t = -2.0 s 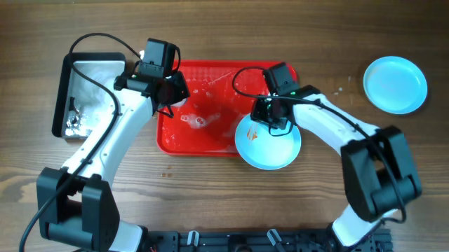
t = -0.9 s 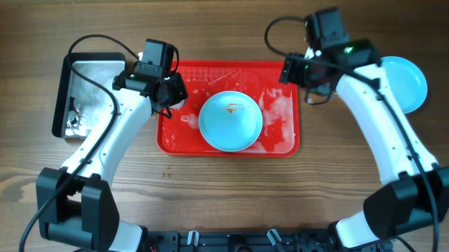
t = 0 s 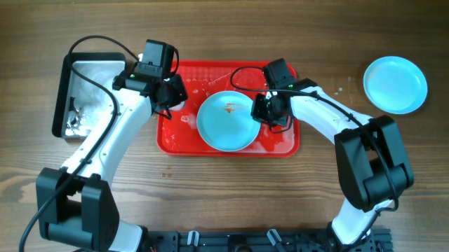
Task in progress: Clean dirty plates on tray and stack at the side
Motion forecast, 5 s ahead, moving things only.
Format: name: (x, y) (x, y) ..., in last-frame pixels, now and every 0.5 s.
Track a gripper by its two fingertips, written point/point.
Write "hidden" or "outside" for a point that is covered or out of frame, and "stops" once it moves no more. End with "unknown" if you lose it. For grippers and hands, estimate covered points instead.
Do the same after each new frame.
light blue plate with sauce stain: (229, 121) (230, 103) (210, 121) (206, 124) (206, 123) (207, 122) (210, 119) (212, 121) (211, 123) (209, 122) (204, 120)
pink sponge: (175, 104) (176, 104) (204, 112) (221, 122) (207, 121) (205, 115) (215, 111) (220, 115) (222, 125) (215, 123) (192, 114)
robot's left gripper: (174, 96)/(174, 96) (175, 96)/(175, 96) (192, 96)/(192, 96) (227, 124)/(227, 124) (202, 116)/(202, 116) (211, 111)/(211, 111) (210, 103)/(210, 103) (217, 103)/(217, 103) (227, 129)/(228, 129) (224, 112)/(224, 112) (200, 110)/(200, 110)
robot's right gripper: (256, 118)/(259, 119) (256, 117)/(257, 118) (236, 128)/(236, 128) (236, 128)/(236, 128) (235, 128)/(235, 128) (235, 128)/(236, 128) (236, 127)/(236, 127) (239, 130)/(239, 130) (239, 130)/(239, 130) (238, 127)/(238, 127) (234, 128)/(234, 128)

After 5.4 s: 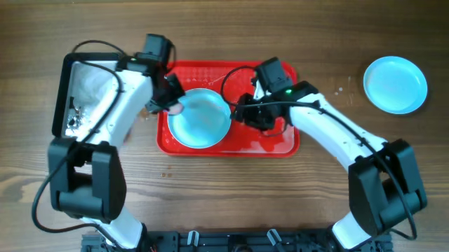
light blue plate with sauce stain: (199, 118) (202, 118) (206, 117) (207, 120) (205, 126) (205, 124) (203, 123) stops
pink sponge: (174, 106) (160, 99) (158, 98) (172, 105) (202, 123) (201, 122) (194, 123) (184, 131) (185, 133) (190, 120) (192, 117)
robot's left gripper: (174, 102)/(174, 102) (138, 83)/(138, 83) (138, 84)/(138, 84) (187, 101)/(187, 101) (204, 120)/(204, 120) (205, 117)/(205, 117) (189, 118)/(189, 118) (193, 116)/(193, 116) (195, 122)/(195, 122) (178, 109)/(178, 109) (194, 116)/(194, 116)
robot's right gripper: (232, 117)/(244, 122) (208, 143)/(220, 146) (228, 131)/(229, 131) (235, 116)/(235, 116) (234, 115)/(234, 115) (231, 136)/(234, 137) stops

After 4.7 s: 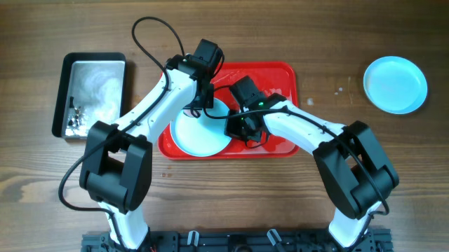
light blue plate with sauce stain: (201, 126) (201, 126) (202, 124) (207, 117) (205, 120) (201, 125) (198, 129) (201, 126) (238, 104) (279, 82) (269, 89)
pink sponge: (193, 111) (191, 122) (180, 126) (198, 113) (203, 117) (188, 128) (178, 135) (177, 118) (159, 106) stops
robot's left gripper: (193, 103)/(193, 103) (191, 116)/(191, 116) (181, 124)/(181, 124) (204, 108)/(204, 108) (209, 103)/(209, 103) (183, 111)/(183, 111) (184, 140)/(184, 140) (177, 107)/(177, 107) (158, 100)/(158, 100) (158, 96)/(158, 96) (158, 96)/(158, 96)
robot's right gripper: (231, 135)/(232, 135) (231, 135)/(231, 135) (230, 137)/(230, 137) (233, 134)/(234, 134) (233, 134)/(233, 134) (231, 133)/(231, 134) (229, 136)/(229, 136) (229, 134)/(229, 135) (279, 93)/(279, 93) (291, 71)/(291, 70) (284, 77)/(284, 77)

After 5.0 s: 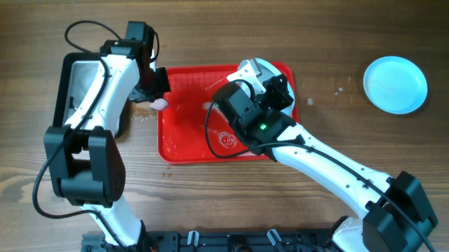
light blue plate with sauce stain: (269, 89) (270, 83) (282, 77) (294, 70) (317, 70) (355, 78) (394, 86) stops
pink sponge: (159, 104) (159, 104) (159, 104) (159, 104) (160, 103) (164, 100) (168, 98) (128, 106) (97, 113) stops
robot's left gripper: (158, 96)/(158, 96) (158, 96)/(159, 96) (158, 96)/(158, 96) (158, 96)/(158, 96) (159, 96)/(159, 96) (182, 95)/(182, 95) (169, 90)/(169, 90) (106, 82)/(106, 82) (77, 103)/(103, 87) (88, 101)/(100, 94) (95, 103)/(95, 103)
robot's right gripper: (284, 77)/(284, 77) (285, 73)/(286, 73) (277, 74)/(277, 73) (271, 94)/(272, 94) (381, 84)/(381, 84) (415, 110)/(415, 110) (419, 53)/(433, 84) (292, 69)/(322, 80) (293, 71)/(324, 81) (293, 75)/(324, 84) (293, 77)/(325, 85)

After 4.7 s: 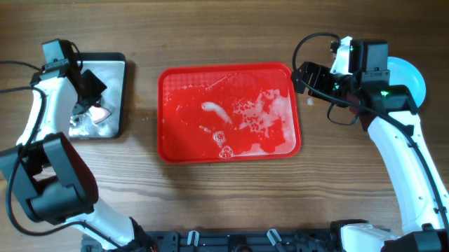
robot's left gripper: (94, 97)/(94, 97) (92, 104)/(92, 104) (95, 111)/(95, 111) (63, 100)/(90, 74) (67, 135)/(114, 126) (83, 125)/(130, 128) (106, 130)/(146, 133) (100, 137)/(139, 133) stops
robot's right gripper: (293, 75)/(324, 84) (293, 77)/(325, 85) (294, 78)/(326, 85) (294, 72)/(326, 79) (298, 59)/(331, 65) (298, 59)/(331, 65) (298, 59)/(331, 65) (298, 59)/(331, 65) (298, 59)/(331, 65) (312, 116)/(353, 105) (309, 131)/(349, 120)

